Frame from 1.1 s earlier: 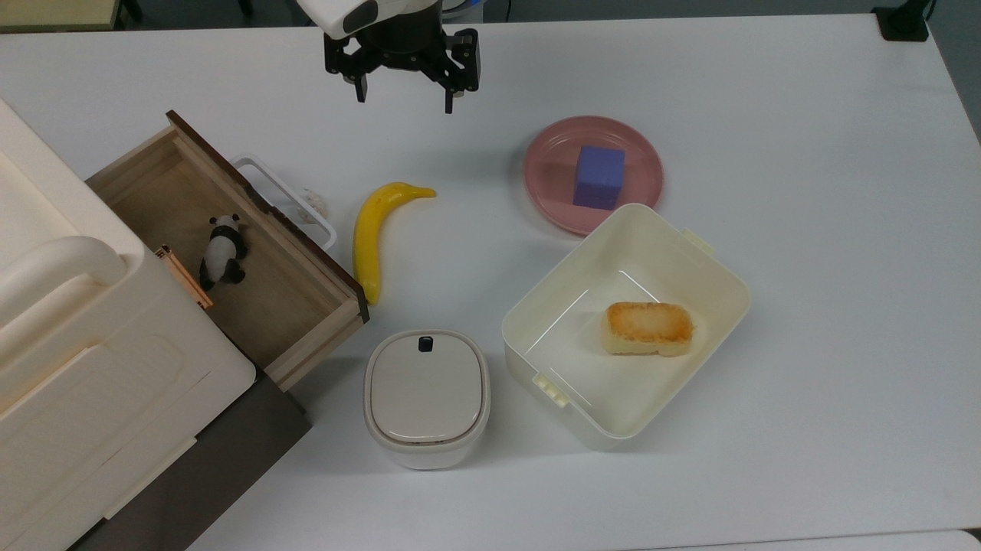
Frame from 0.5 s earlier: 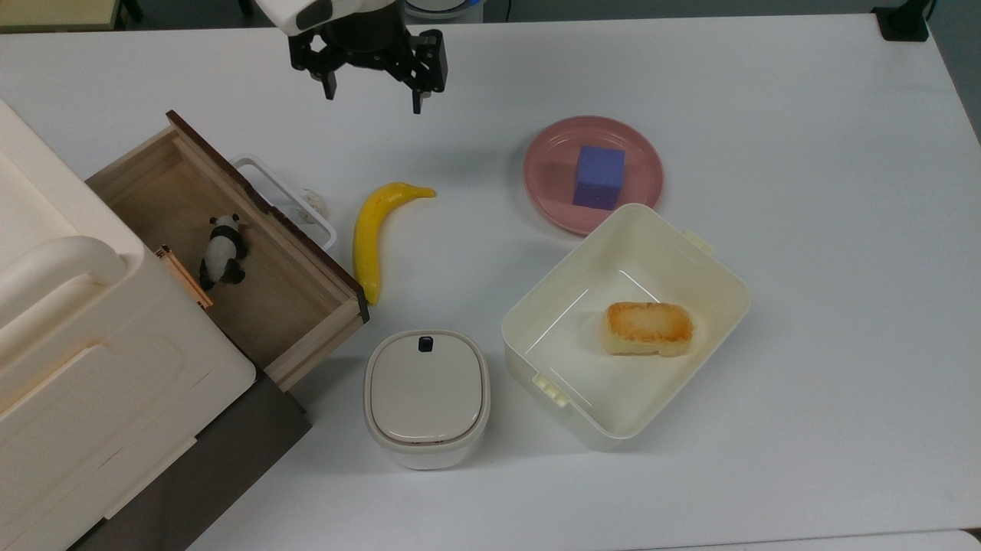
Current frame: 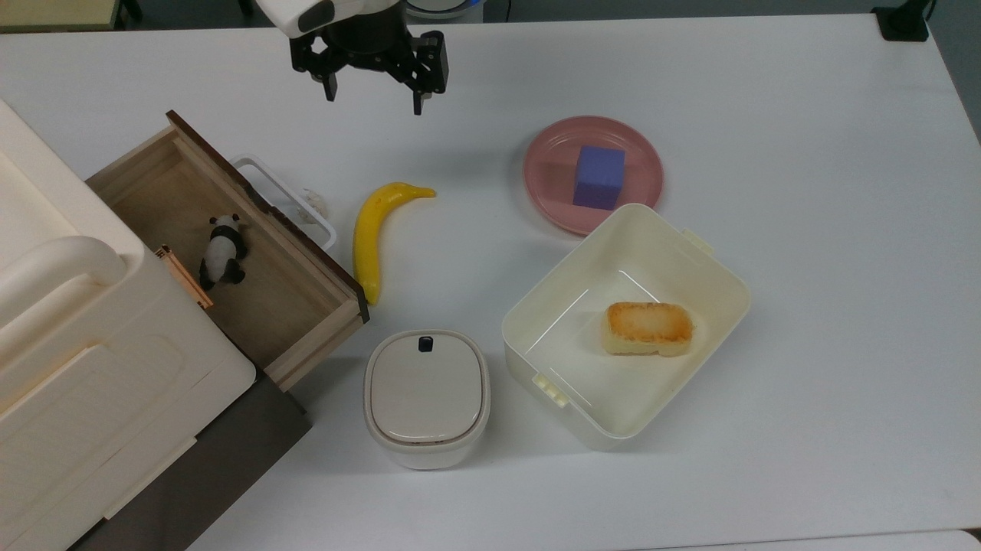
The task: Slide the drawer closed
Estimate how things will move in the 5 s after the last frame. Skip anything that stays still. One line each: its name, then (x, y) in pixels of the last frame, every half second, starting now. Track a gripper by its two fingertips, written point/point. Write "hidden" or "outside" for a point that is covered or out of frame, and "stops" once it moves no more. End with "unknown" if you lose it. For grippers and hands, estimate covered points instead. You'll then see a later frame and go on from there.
wooden drawer with white handle: (212, 248) (212, 248) (212, 248) (212, 248) (212, 248) (201, 254) (160, 281) (114, 311) stops
gripper: (336, 95)/(415, 106) (310, 92)/(390, 105) (297, 103)/(376, 115) (308, 122)/(371, 132) (351, 182)/(351, 182) (325, 216)/(325, 216) (266, 245)/(266, 245) (230, 272)/(230, 272) (228, 272)/(229, 272) (226, 270)/(232, 274) (288, 234)/(323, 248)

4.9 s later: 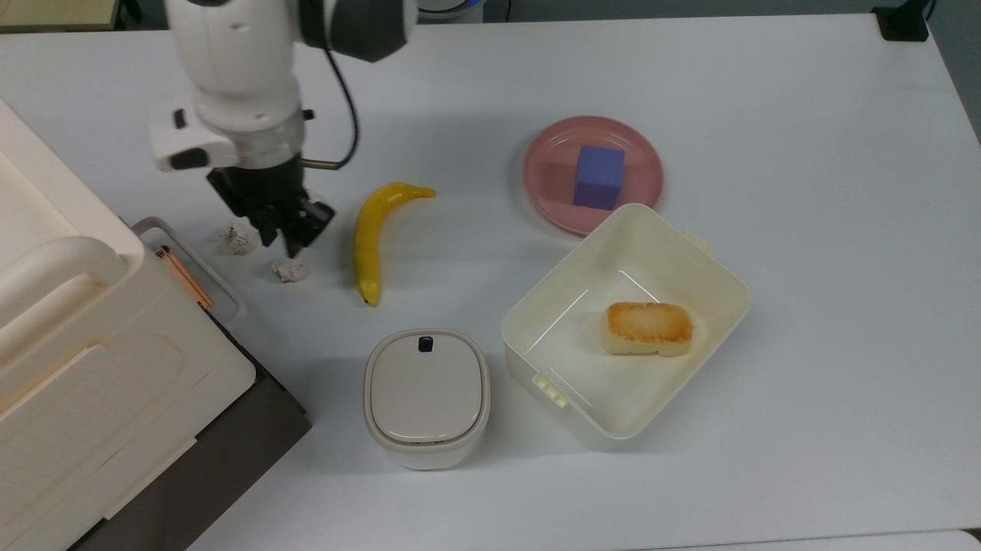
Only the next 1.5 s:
gripper: (271, 244)/(293, 254) (324, 193)/(398, 206) (326, 168)/(404, 179) (314, 141)/(394, 153)

